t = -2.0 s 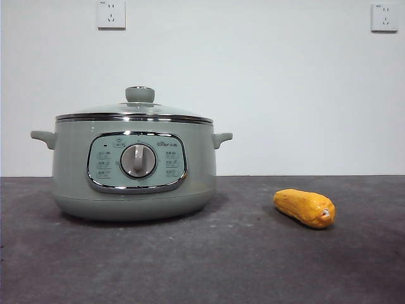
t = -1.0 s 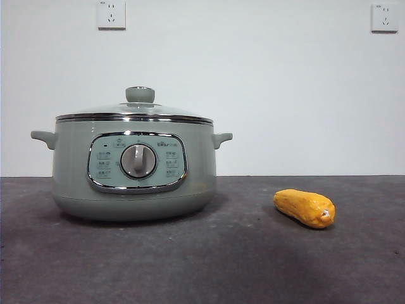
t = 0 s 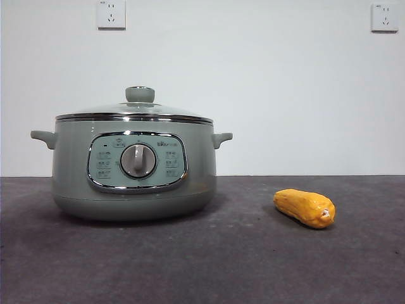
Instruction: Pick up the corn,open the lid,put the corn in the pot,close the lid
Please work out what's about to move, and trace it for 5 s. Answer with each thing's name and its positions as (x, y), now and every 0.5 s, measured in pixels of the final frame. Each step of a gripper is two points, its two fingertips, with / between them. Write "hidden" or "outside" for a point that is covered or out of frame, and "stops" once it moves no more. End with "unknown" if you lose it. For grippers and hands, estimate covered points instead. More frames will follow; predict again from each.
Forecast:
yellow corn cob: (304, 208) (304, 208) (304, 208) (306, 208) (311, 169) (316, 73) (330, 24) (336, 16) (333, 13) (324, 9) (278, 2)
glass pot lid with knob: (135, 109) (135, 109) (135, 109) (135, 109) (135, 109) (135, 109) (135, 109) (135, 109) (135, 109) (122, 82) (82, 3)
left gripper: outside outside outside outside outside (73, 49)/(113, 19) (103, 72)/(143, 62) (123, 95)/(160, 96) (126, 100)/(153, 100) (128, 99)/(151, 99) outside
right gripper: outside outside (304, 141)/(361, 158) (301, 210)/(347, 211) (311, 182)/(341, 182) (314, 83)/(345, 90) (329, 29)/(357, 44) (336, 18)/(362, 39) (331, 16)/(356, 36) (321, 12)/(345, 31) (270, 3)/(291, 20)

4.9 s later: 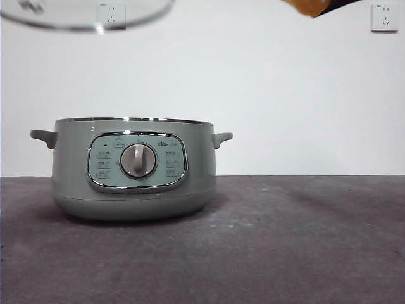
yellow corn cob: (301, 1) (190, 10) (145, 83) hidden hidden hidden hidden hidden hidden hidden hidden
glass pot lid with knob: (82, 3) hidden hidden hidden hidden hidden hidden hidden (51, 10) (117, 67) (142, 105)
left gripper: outside outside outside outside outside outside outside outside outside (110, 51)/(134, 50) (135, 97)/(157, 95)
right gripper: (292, 0)/(313, 18) (183, 14)/(205, 31) (141, 94)/(163, 102) (142, 154)/(163, 160) (143, 157)/(165, 161) (147, 158)/(170, 161) (139, 157)/(175, 162) (144, 127)/(188, 137) (171, 37)/(209, 46) outside outside

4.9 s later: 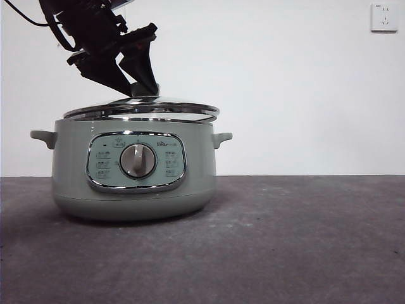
glass pot lid with knob: (142, 105) (140, 106) (138, 107) (136, 108) stops
left gripper: (135, 97)/(157, 94) (133, 99)/(155, 98) (131, 99)/(153, 98) (129, 100)/(151, 99) (127, 101)/(149, 99) (125, 101)/(149, 99) (106, 70)/(142, 58) outside outside outside outside

